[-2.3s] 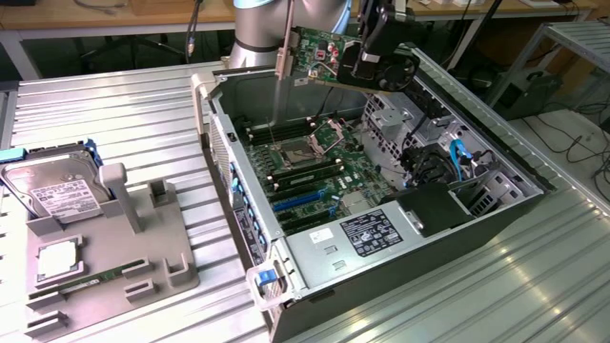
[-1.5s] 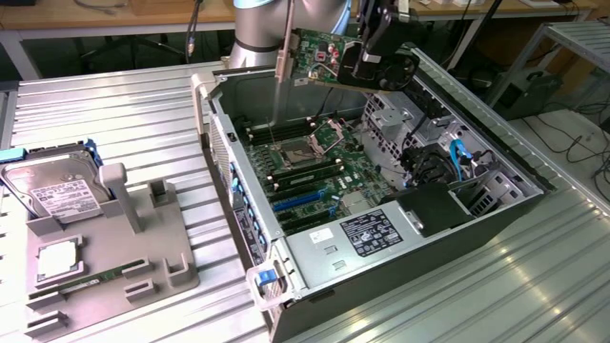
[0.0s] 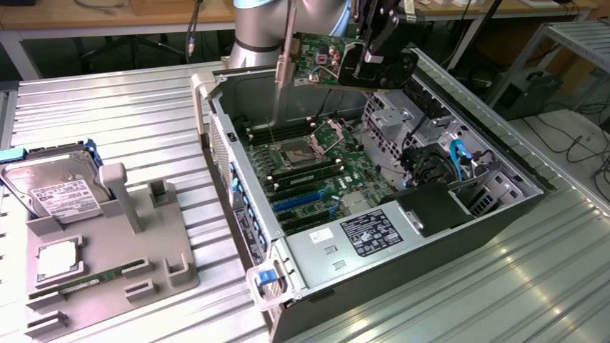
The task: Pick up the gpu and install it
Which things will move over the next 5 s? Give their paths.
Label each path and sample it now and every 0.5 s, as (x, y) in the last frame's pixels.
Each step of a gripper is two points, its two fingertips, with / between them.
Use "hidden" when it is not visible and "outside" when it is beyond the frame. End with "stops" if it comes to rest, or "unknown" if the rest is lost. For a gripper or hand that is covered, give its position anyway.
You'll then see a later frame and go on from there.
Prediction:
green graphics card with black fan: (346, 60) (346, 61) (346, 62) (345, 63) (345, 63) (344, 64) (344, 65) (344, 65) (344, 69) (344, 72) (343, 76)
gripper: (359, 66)/(363, 75) (359, 66)/(363, 75) (358, 66)/(364, 75) (358, 67)/(364, 75) (358, 67)/(364, 75) (358, 67)/(364, 76) (357, 68)/(364, 76) (357, 69)/(364, 77) (356, 71)/(363, 80) (355, 76)/(362, 85) (354, 80)/(360, 88)

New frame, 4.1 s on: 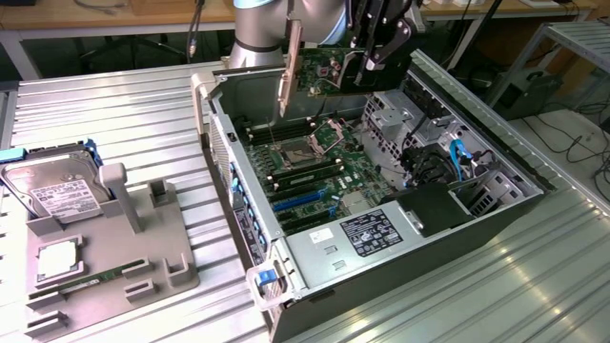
green graphics card with black fan: (344, 70) (343, 73) (343, 76) (342, 79) (341, 80) (341, 83) (341, 84) (341, 86) stops
gripper: (356, 73)/(363, 81) (355, 77)/(361, 85) (354, 80)/(360, 89) (353, 83)/(360, 91) (353, 84)/(360, 93) (352, 85)/(359, 94) (352, 86)/(359, 95) stops

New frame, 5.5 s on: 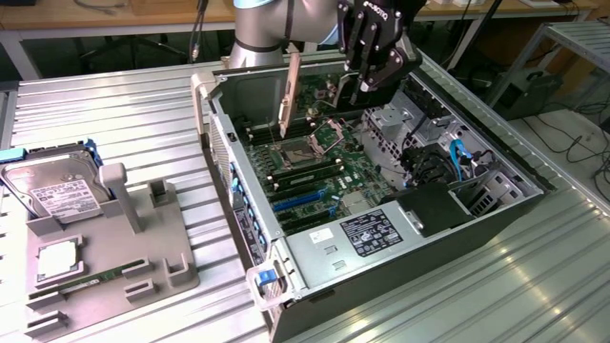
green graphics card with black fan: (338, 91) (338, 93) (338, 94) (338, 95) (337, 96) (337, 98) (336, 99) (336, 100) stops
gripper: (350, 92)/(357, 101) (350, 93)/(357, 101) (350, 94)/(356, 102) (349, 95)/(356, 103) (349, 96)/(356, 105) (348, 97)/(355, 106) (348, 99)/(355, 107) (347, 100)/(354, 109) stops

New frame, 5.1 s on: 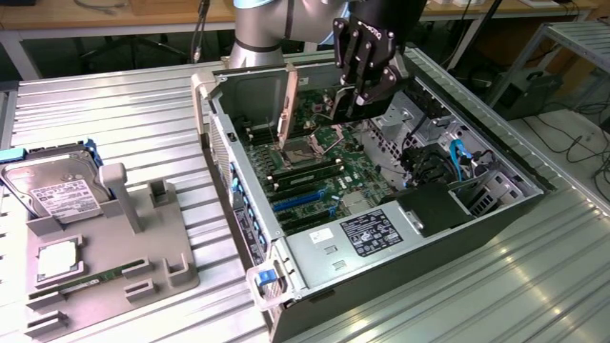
green graphics card with black fan: (336, 105) (335, 106) (335, 107) (335, 108) (334, 110) (334, 111) (334, 112) (333, 113) stops
gripper: (346, 104)/(353, 113) (346, 105)/(353, 114) (346, 106)/(353, 115) (346, 107)/(352, 116) (345, 109)/(352, 117) (345, 110)/(352, 118) (345, 111)/(351, 119) (344, 112)/(351, 120) stops

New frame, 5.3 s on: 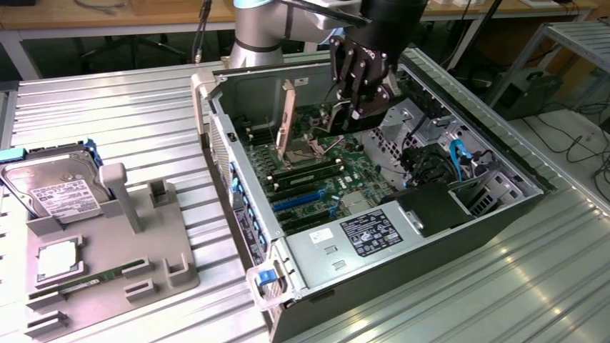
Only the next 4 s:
green graphics card with black fan: (332, 118) (331, 120) (330, 122) (330, 125) (329, 126) (329, 127) stops
gripper: (343, 117)/(349, 126) (342, 120)/(348, 128) (341, 121)/(348, 129) (341, 123)/(347, 131) (340, 124)/(347, 133) stops

